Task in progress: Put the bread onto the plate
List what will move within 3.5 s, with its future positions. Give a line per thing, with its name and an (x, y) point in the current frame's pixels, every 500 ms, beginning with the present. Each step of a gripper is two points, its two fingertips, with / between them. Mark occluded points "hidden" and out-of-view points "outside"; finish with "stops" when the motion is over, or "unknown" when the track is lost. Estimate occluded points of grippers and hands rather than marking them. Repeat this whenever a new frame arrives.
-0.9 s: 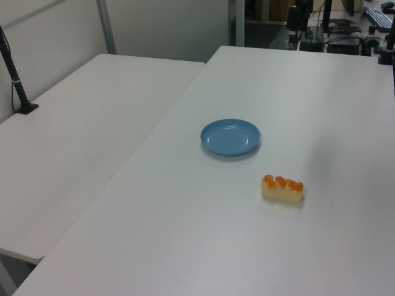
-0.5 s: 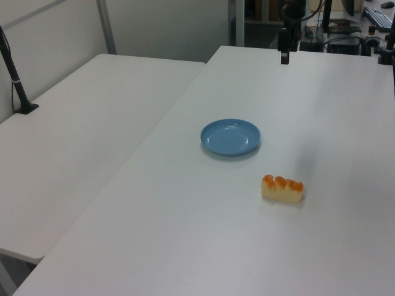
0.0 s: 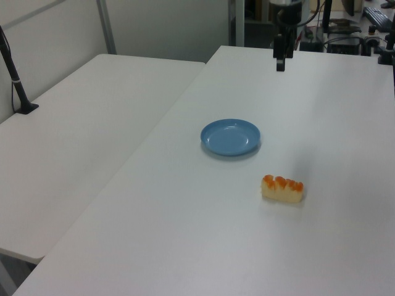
bread with orange top: (282, 189) (282, 189) (282, 189) (282, 183) (277, 150) (260, 104) (234, 116) (230, 133)
gripper: (288, 60)/(280, 73) (275, 128)/(268, 146) (285, 166)/(281, 187) (282, 186)/(279, 202) (281, 153)/(280, 160) (257, 103)/(254, 108) (235, 119)/(231, 125) (234, 126)/(224, 140)

